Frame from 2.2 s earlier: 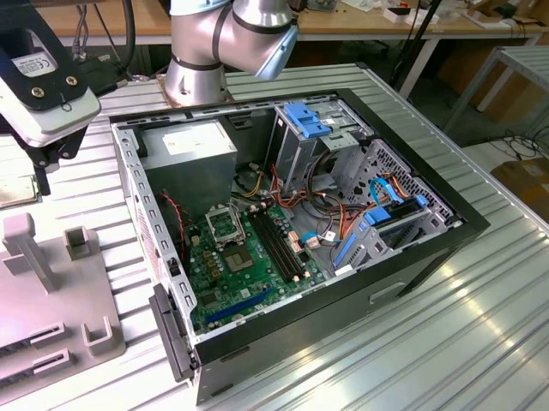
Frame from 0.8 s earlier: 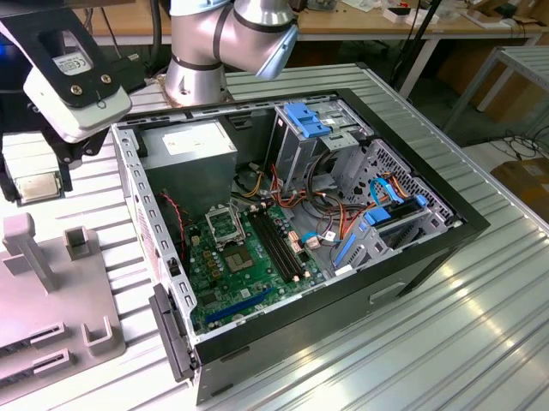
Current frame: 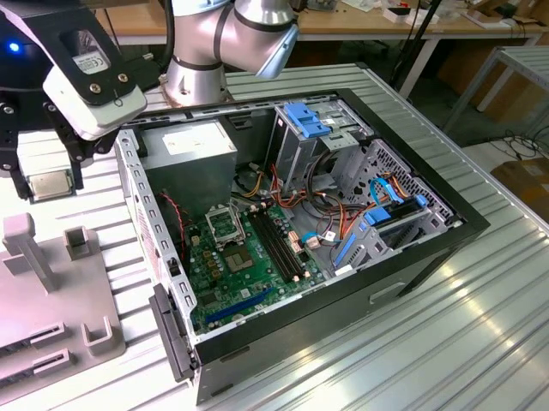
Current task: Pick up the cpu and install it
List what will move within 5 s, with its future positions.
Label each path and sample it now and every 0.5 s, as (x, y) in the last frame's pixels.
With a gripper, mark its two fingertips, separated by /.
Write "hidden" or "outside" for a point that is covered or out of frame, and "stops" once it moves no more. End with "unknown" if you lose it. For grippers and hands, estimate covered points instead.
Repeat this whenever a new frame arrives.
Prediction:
square silver CPU chip: (50, 186) (58, 184) (66, 183) (74, 181) (82, 180) (89, 178) (96, 177) (102, 176) (109, 176) (115, 175) (121, 173)
gripper: (75, 182)/(29, 189) (81, 181)/(36, 188) (89, 179)/(44, 186) (95, 178)/(52, 185) (102, 177)/(59, 184) (108, 176)/(66, 182) (116, 175)/(74, 181) (123, 174)/(82, 180) (129, 172)/(89, 178) (134, 171)/(95, 177) (139, 171)/(100, 177)

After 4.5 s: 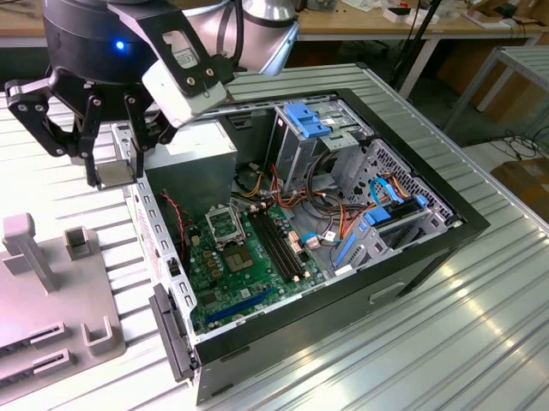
square silver CPU chip: (115, 175) (121, 173) (125, 173) (129, 174) (136, 173) (144, 171) (152, 169) (163, 168) (171, 167) (176, 166) (186, 166)
gripper: (134, 171)/(95, 177) (139, 171)/(100, 177) (143, 171)/(104, 177) (146, 171)/(108, 177) (151, 170)/(114, 177) (162, 168)/(126, 175) (169, 167)/(134, 173) (179, 165)/(144, 171) (188, 164)/(154, 170) (192, 164)/(158, 170) (198, 164)/(166, 171)

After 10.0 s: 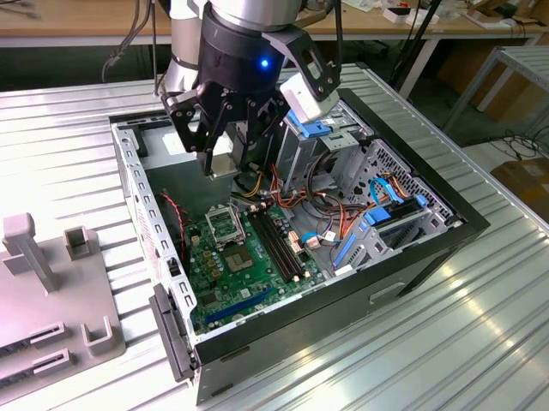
square silver CPU chip: (223, 166) (223, 169) (223, 171) (223, 172) (223, 174) (223, 176) (223, 178) (224, 181) stops
gripper: (235, 164)/(206, 170) (235, 167)/(206, 173) (234, 169)/(206, 175) (234, 170)/(206, 177) (234, 171)/(206, 178) (234, 173)/(206, 179) (234, 175)/(206, 182) (235, 179)/(207, 186) stops

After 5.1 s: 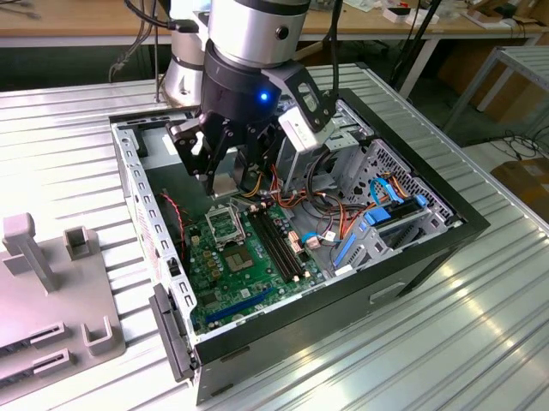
square silver CPU chip: (225, 185) (225, 187) (225, 188) (225, 189) (225, 190) (225, 191) (225, 192) (225, 196) (229, 201) (234, 206) (236, 211)
gripper: (235, 183)/(208, 189) (236, 185)/(208, 191) (236, 186)/(208, 193) (236, 187)/(208, 193) (236, 187)/(208, 194) (236, 188)/(208, 194) (236, 190)/(208, 196) (236, 195)/(209, 202) (241, 200)/(215, 206) (246, 203)/(221, 210) (246, 209)/(222, 216)

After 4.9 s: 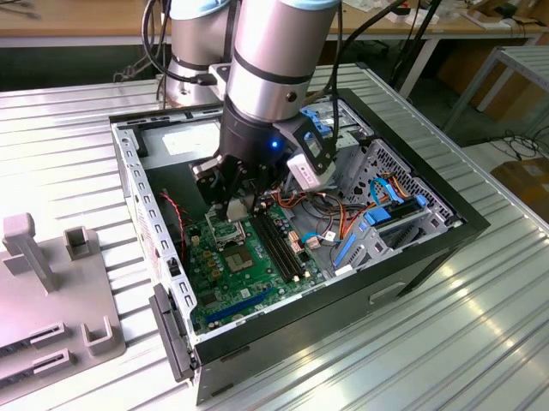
square silver CPU chip: (236, 211) (236, 212) (236, 212) (236, 212) (237, 217) (238, 222) (240, 227) (241, 231) (242, 235) (242, 241) (242, 247)
gripper: (246, 208)/(222, 215) (246, 210)/(222, 217) (246, 210)/(222, 217) (246, 210)/(222, 217) (245, 212)/(221, 219) (247, 222)/(223, 229) (249, 227)/(225, 234) (251, 229)/(229, 236) (251, 233)/(229, 240) (251, 239)/(229, 246) (251, 244)/(229, 251)

